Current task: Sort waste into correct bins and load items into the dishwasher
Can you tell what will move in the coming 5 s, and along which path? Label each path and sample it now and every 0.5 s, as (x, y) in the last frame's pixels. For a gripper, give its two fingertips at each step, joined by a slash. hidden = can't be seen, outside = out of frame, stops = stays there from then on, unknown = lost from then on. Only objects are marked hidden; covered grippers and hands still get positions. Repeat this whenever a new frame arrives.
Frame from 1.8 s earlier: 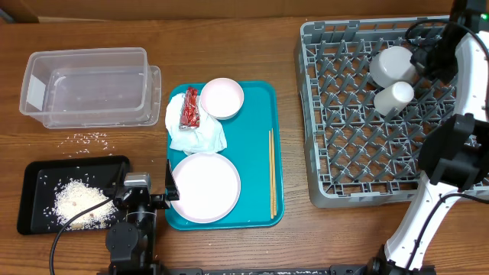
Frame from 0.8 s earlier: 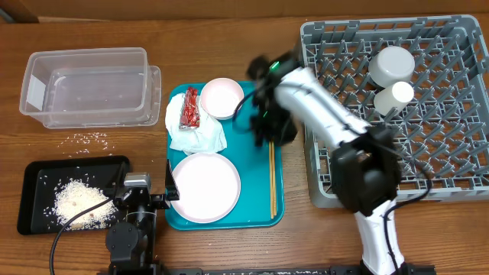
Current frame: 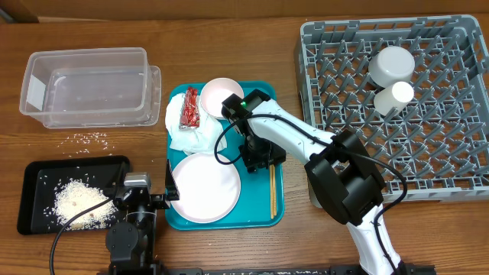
wooden chopstick: (270, 174) (267, 175) (264, 175) (263, 175) (263, 175) (263, 175) (262, 175) (263, 165) (300, 112) (343, 67) (323, 104)
robot's right gripper: (258, 172)/(275, 166) (253, 171)/(268, 166) (262, 168)/(264, 168) (289, 100)/(293, 99) (262, 168)/(274, 165) (253, 176)/(269, 171) (262, 173)/(263, 173) (264, 163)/(264, 163) (300, 112)/(300, 112) (342, 68)/(342, 68) (326, 79)/(338, 78)

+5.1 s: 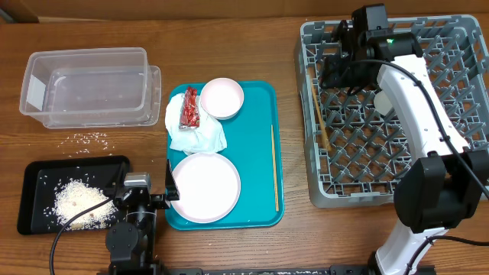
wooden chopstick: (274, 168) (274, 168) (274, 168) (274, 168) (276, 164) (249, 164) (240, 163) (241, 163) (242, 163) (247, 162) (262, 161)
robot's right gripper: (323, 79)/(337, 78) (309, 104)/(322, 103) (261, 147)/(279, 141) (270, 170)/(287, 166) (278, 155)/(291, 152) (266, 146)/(279, 143) (245, 141)/(256, 138) (245, 153)/(257, 149) (233, 147)/(243, 143) (239, 150)/(247, 146) (258, 146)/(258, 146)

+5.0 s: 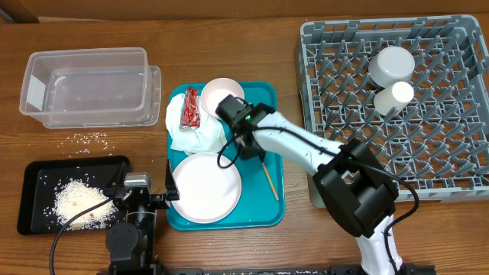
wooden chopstick: (262, 161) (310, 94) (329, 77) hidden hidden hidden hidden hidden hidden hidden hidden
robot's right gripper: (258, 146)/(258, 146) (303, 73)/(303, 73) (333, 62)/(333, 62) (319, 67)/(333, 66) (319, 55)/(352, 62) (436, 33)/(467, 62) (437, 39)/(465, 70) stops

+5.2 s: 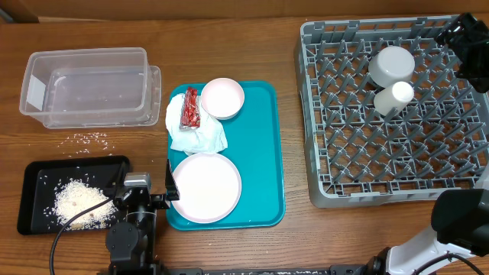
robot's left gripper: (125, 162)/(167, 160) (125, 162)/(167, 160) (125, 162)/(167, 160) (129, 159)/(171, 159) (139, 149)/(186, 166) (134, 134)/(184, 152) (140, 90)/(181, 102) (129, 91)/(171, 93) (150, 84)/(187, 85) (162, 88)/(198, 91) (163, 91)/(196, 92)

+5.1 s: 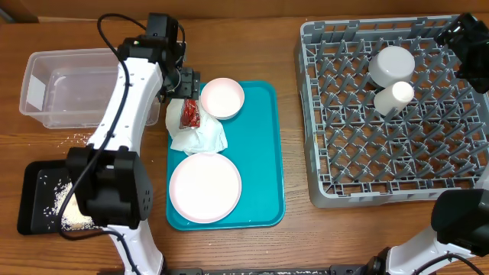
red wrapper: (189, 108) (189, 108) (189, 108) (188, 106) (186, 103) (184, 99) (158, 92) (110, 90) (84, 80) (76, 64) (81, 69)
robot's left gripper: (165, 91)/(195, 92) (172, 101)/(193, 101) (182, 103)/(194, 103) (186, 100)/(194, 100) (190, 97)/(190, 97) (187, 91)/(187, 91) (155, 67)/(155, 67) (91, 74)/(91, 74) (61, 78)/(61, 78) (52, 59)/(52, 59) (56, 67)/(56, 66)

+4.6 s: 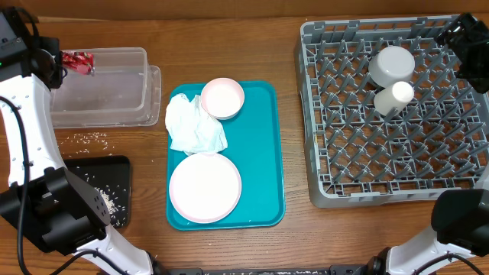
red wrapper: (76, 62) (82, 70) (79, 76) (86, 96) stops
robot's left gripper: (52, 58)/(52, 58) (59, 70)/(59, 70) (59, 73)/(59, 71) (60, 73)/(60, 69) (87, 47)/(89, 41) (143, 52)/(179, 39) (183, 89)/(206, 86) (195, 122)/(215, 119) (203, 129)/(215, 128) (207, 131)/(207, 131) (199, 112)/(199, 112)

